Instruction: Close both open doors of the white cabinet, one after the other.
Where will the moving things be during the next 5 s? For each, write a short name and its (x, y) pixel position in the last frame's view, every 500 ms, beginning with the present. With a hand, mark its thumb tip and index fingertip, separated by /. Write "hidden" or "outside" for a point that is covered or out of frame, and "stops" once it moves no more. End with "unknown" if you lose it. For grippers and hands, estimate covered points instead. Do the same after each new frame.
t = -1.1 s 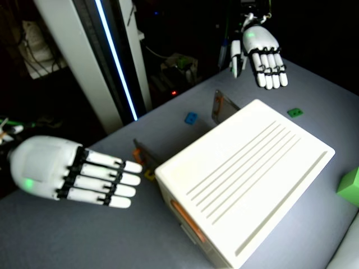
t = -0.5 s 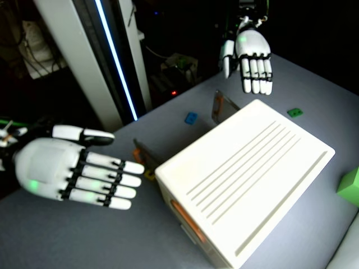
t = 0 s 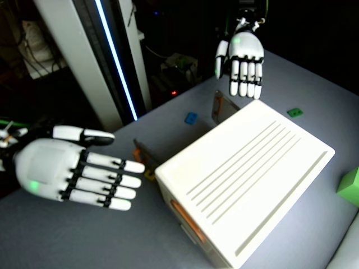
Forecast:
translucent cabinet door with orange handle: (227, 112) (224, 114) (221, 119) (218, 125) hidden hidden hidden hidden hidden hidden hidden
translucent cabinet door with orange handle: (150, 161) (150, 161) (150, 161) (150, 161) (150, 161) (150, 161) (150, 161) (152, 160) (161, 155) (165, 154) (171, 153)
left robot hand: (114, 137)/(145, 168) (114, 137)/(144, 170) (114, 137)/(144, 170) (114, 138)/(144, 170) (113, 138)/(143, 171) (113, 136)/(143, 166) (113, 135)/(144, 164) (115, 133)/(147, 159) (119, 128)/(153, 150) (125, 121)/(160, 140) (133, 114)/(170, 130)
right robot hand: (218, 79)/(233, 96) (213, 81)/(227, 100) (208, 85)/(219, 103) (204, 88)/(211, 108) (201, 91)/(207, 111) (205, 88)/(214, 108) (214, 87)/(229, 106) (226, 82)/(246, 99) (233, 76)/(257, 90) stops

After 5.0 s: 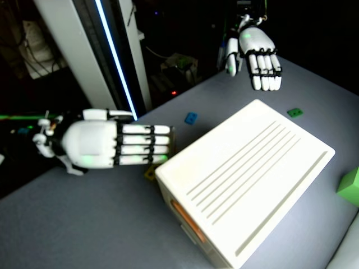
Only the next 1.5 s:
translucent cabinet door with orange handle: (171, 153) (185, 156) hidden hidden
left robot hand: (133, 114)/(170, 130) (145, 109)/(183, 120) (136, 115)/(173, 131) (127, 121)/(163, 141)

